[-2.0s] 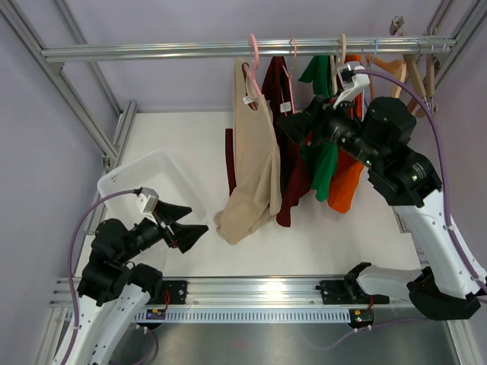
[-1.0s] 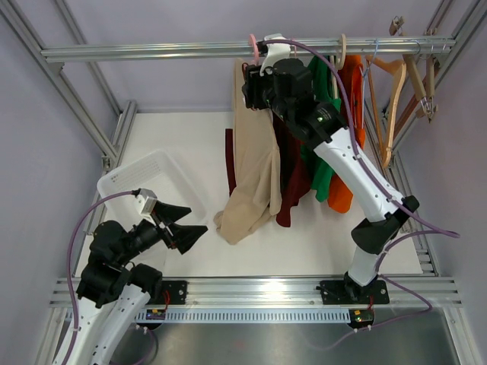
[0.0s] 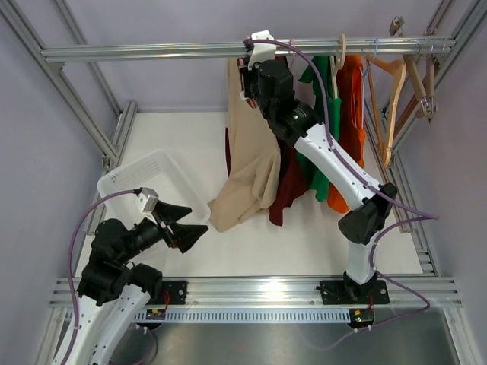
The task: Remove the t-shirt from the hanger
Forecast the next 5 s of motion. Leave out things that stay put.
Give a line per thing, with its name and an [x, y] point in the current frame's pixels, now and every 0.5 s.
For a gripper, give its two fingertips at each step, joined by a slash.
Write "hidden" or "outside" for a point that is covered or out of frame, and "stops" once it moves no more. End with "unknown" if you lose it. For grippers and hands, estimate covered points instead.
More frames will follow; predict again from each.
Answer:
beige t-shirt: [247, 155] [251, 163] [256, 170] [254, 178] [255, 180] [257, 184] [257, 180] [254, 179] [256, 178] [250, 192] [247, 194]
thick pink plastic hanger: [251, 91] [257, 114] [262, 137] [260, 147] [265, 151] [268, 156] [269, 149] [277, 154] [316, 194] [322, 212] [329, 220]
robot's left gripper: [192, 209]/[207, 225] [192, 209]/[208, 225] [195, 208]/[210, 222] [221, 212]/[230, 229] [265, 227]/[285, 254] [283, 229]/[290, 237] [290, 250]/[290, 251] [286, 262]/[287, 262] [225, 201]/[226, 201] [212, 168]/[231, 176] [227, 172]/[228, 172]
robot's right gripper: [248, 72]/[249, 72] [254, 70]/[255, 69] [259, 112]/[260, 112] [255, 117]/[256, 117] [260, 121]/[261, 121] [264, 127]/[265, 127] [263, 120]/[264, 120] [263, 113]/[265, 113] [307, 157]/[307, 157] [306, 184]/[306, 183] [308, 190]/[309, 189]

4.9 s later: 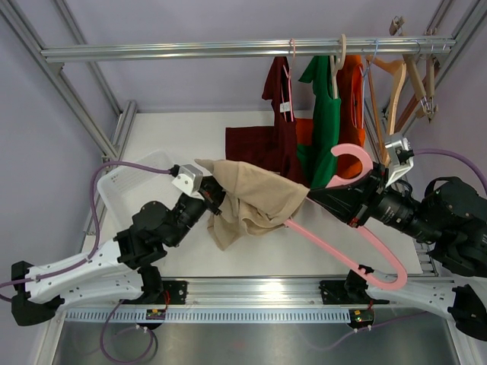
beige t-shirt: [251, 198] [218, 168] [169, 128] [151, 170] [149, 197] [155, 209] stops
thick pink plastic hanger: [327, 217] [341, 236] [351, 238] [338, 232] [318, 223] [291, 201] [257, 163] [227, 124] [224, 108] [215, 102] [217, 97]
robot's left gripper: [230, 173]/[231, 173] [196, 125]/[197, 125] [122, 52]/[122, 52] [116, 96]/[117, 96] [119, 165]/[120, 165] [126, 205]/[146, 192] [135, 190]/[160, 176] [161, 204]/[183, 206] [187, 224]/[202, 242] stops
robot's right gripper: [307, 190]/[307, 189] [324, 209]/[325, 208] [342, 211]/[343, 211] [323, 204]/[324, 204] [300, 197]/[300, 196] [277, 174]/[278, 173] [243, 131]/[244, 131] [215, 94]/[217, 94] [216, 82]/[217, 82] [206, 77]/[207, 77] [215, 71]/[216, 71]

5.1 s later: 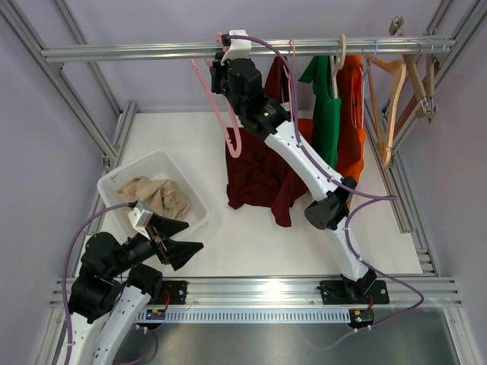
thick pink plastic hanger: [218, 96] [212, 97] [203, 95] [208, 91] [219, 89] [220, 86] [204, 89] [211, 90] [204, 89] [211, 88] [209, 90]
maroon t-shirt: [269, 155] [269, 155] [269, 155] [269, 155] [269, 155] [269, 155] [269, 155] [270, 155] [274, 154] [277, 159] [276, 171]
thin pink wire hanger: [290, 97] [290, 97] [290, 97] [290, 97] [290, 97] [290, 97] [290, 97] [293, 98] [300, 100] [305, 121] [311, 143]
robot's left gripper: [188, 224]/[202, 243] [188, 224]/[202, 243] [188, 224]/[202, 243] [188, 224]/[202, 243] [188, 224]/[202, 242] [186, 221]/[201, 238] [187, 221]/[202, 237] [187, 220]/[202, 236] [190, 217]/[205, 232] [205, 205]/[216, 220] [270, 237]/[287, 264]
robot's right gripper: [213, 69]/[214, 69] [205, 70]/[207, 70] [198, 74]/[199, 74] [193, 97]/[210, 94] [228, 91]/[247, 87] [291, 97]/[305, 97] [287, 94]/[298, 94] [291, 92]/[291, 92] [302, 92]/[302, 92] [302, 122]/[302, 122] [307, 144]/[307, 144]

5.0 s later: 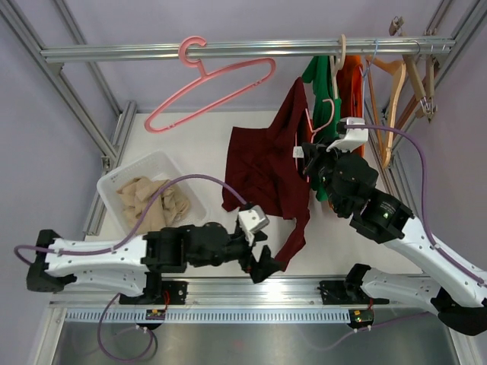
maroon t-shirt: [275, 171] [277, 172] [274, 180] [267, 183] [270, 191] [270, 198] [261, 200] [226, 178] [118, 156] [119, 156] [151, 188]
thin pink wire hanger: [310, 143] [318, 146] [314, 147] [318, 162] [333, 191] [345, 215] [341, 222] [346, 228] [352, 214] [334, 210] [317, 202]
robot's left gripper: [267, 237]/[283, 264] [294, 229]/[314, 255] [304, 253]/[304, 254] [275, 257]/[275, 257] [247, 215]/[247, 216] [237, 172]/[254, 181] [244, 161]/[245, 161] [200, 139]/[201, 139] [68, 82]/[69, 82] [99, 99]/[100, 100] [125, 159]/[126, 159]
robot's right gripper: [307, 143]/[307, 143] [314, 145]/[314, 145] [309, 146]/[309, 146] [316, 148]/[316, 148] [344, 183]/[344, 183] [344, 215]/[344, 215] [339, 224]/[339, 224] [346, 229]/[346, 229] [356, 213]/[356, 213] [337, 207]/[337, 207] [311, 199]/[311, 199]

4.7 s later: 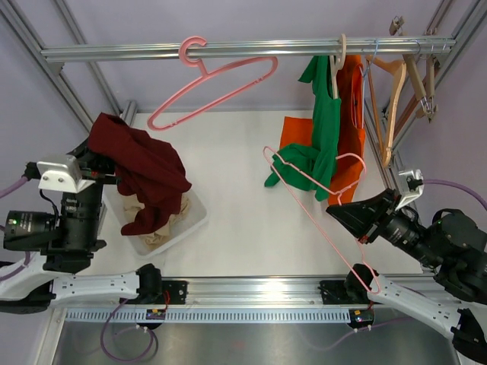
maroon t-shirt: [143, 170] [159, 205] [158, 209] stops
thin pink wire hanger: [326, 209] [308, 196] [300, 175] [294, 165] [297, 149] [291, 122] [271, 96] [238, 91] [233, 92] [230, 92] [229, 93]
robot's left gripper: [103, 126]/[105, 126] [129, 178]/[130, 178] [133, 194]/[134, 193] [129, 200]/[130, 199] [120, 208]/[136, 187] [102, 184]/[122, 162] [140, 173]/[166, 168] [170, 186]/[193, 190] [175, 189]/[197, 194] [176, 189]/[197, 196] [179, 192]/[199, 200]
robot's right gripper: [327, 205]/[327, 205] [301, 186]/[301, 186] [292, 158]/[292, 158] [285, 153]/[285, 153] [288, 142]/[288, 142] [286, 108]/[286, 108] [268, 87]/[268, 87] [234, 84]/[234, 84] [226, 89]/[226, 89] [226, 90]/[226, 90] [223, 100]/[238, 99]

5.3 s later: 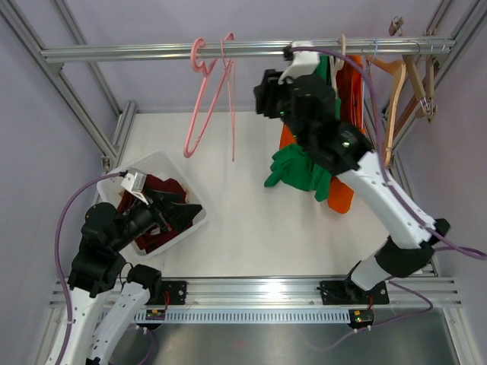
green t-shirt: [313, 143] [313, 143] [313, 141] [315, 135] [317, 132] [312, 142] [306, 153] [301, 162] [300, 163] [299, 154] [308, 137]
cream plastic hanger: [334, 93] [334, 93] [334, 91] [334, 86] [341, 87] [336, 106] [328, 127] [322, 141] [322, 139] [325, 135] [358, 141]
robot's left gripper: [182, 195]/[201, 204] [190, 202]/[205, 216] [197, 210]/[210, 225] [200, 209]/[213, 224] [203, 200]/[215, 214] [238, 217]/[248, 239] [281, 232]/[300, 258] [302, 229]/[316, 242] [305, 247]/[305, 247] [292, 262]/[292, 262] [279, 258]/[279, 258]
robot's right gripper: [258, 88]/[271, 87] [333, 85]/[345, 86] [331, 89]/[340, 89] [333, 84]/[333, 84] [343, 90]/[343, 90] [319, 131]/[320, 131] [314, 145]/[314, 145] [320, 147]/[320, 147] [318, 143]/[318, 143] [321, 136]/[321, 136] [354, 140]/[355, 140]

